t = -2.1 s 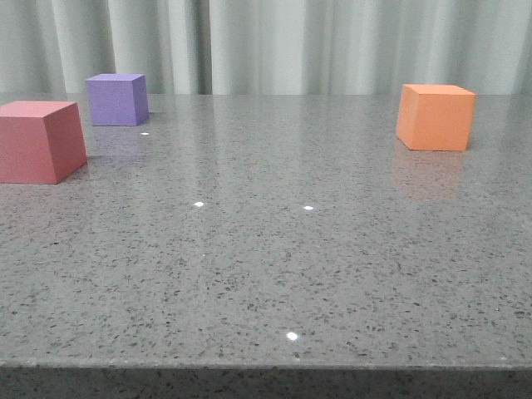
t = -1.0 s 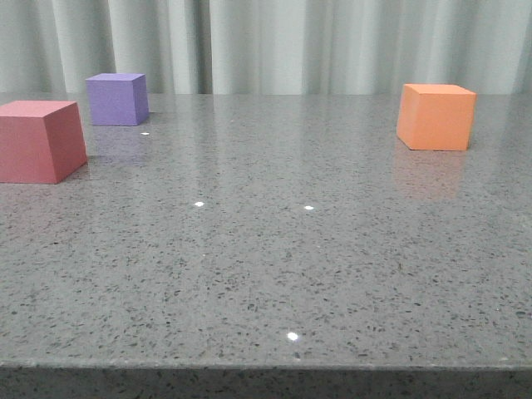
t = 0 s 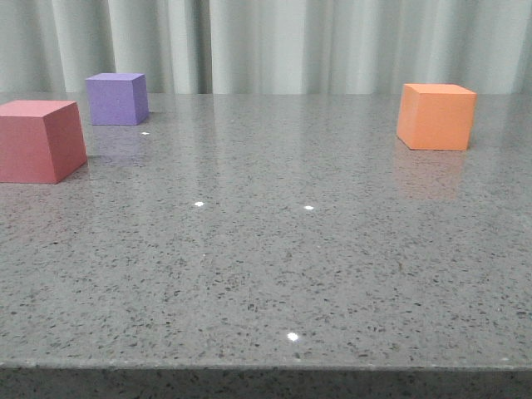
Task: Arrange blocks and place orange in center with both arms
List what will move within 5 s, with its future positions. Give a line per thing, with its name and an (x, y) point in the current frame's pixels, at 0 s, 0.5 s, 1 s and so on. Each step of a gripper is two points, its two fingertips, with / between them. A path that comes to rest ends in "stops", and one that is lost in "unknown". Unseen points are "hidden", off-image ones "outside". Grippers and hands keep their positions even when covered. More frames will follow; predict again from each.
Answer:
orange block: (437, 116) (437, 116) (437, 116) (437, 116) (405, 67) (286, 67) (239, 102) (236, 115) stops
right gripper: outside outside (420, 42)/(504, 49) (406, 110)/(475, 111) (377, 57)/(443, 52) (255, 56)/(318, 64) (209, 93)/(268, 103) (205, 98)/(270, 107) (201, 80)/(281, 91) outside outside

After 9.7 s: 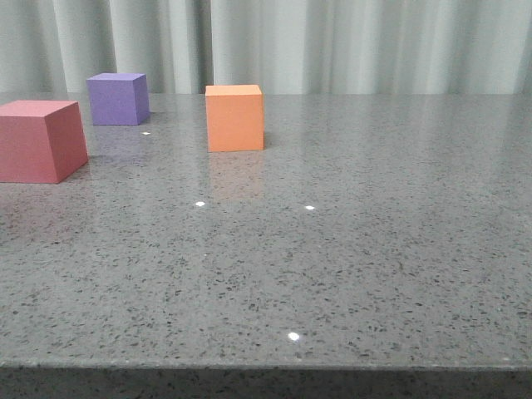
orange block: (234, 118) (234, 118) (234, 118) (234, 118) (234, 118) (234, 118) (232, 114) (209, 31) (131, 37) (99, 65) (81, 91)
left gripper: outside outside outside (189, 36)/(279, 28) (190, 60)/(277, 59) (196, 103)/(278, 107) (201, 115)/(264, 120) (176, 26)/(241, 34) (95, 29)/(162, 44) (63, 57)/(127, 72) (46, 84)/(108, 96)

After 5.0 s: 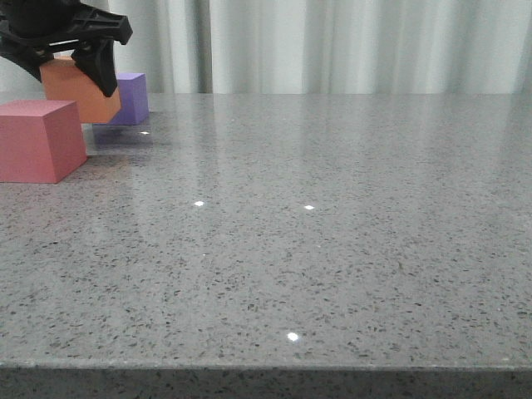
orange block: (81, 91) (81, 107) (78, 115) stops
left gripper: (46, 84)/(108, 96) (47, 100)/(109, 113) (35, 109)/(113, 125) (20, 64)/(102, 73) outside outside outside outside outside outside outside

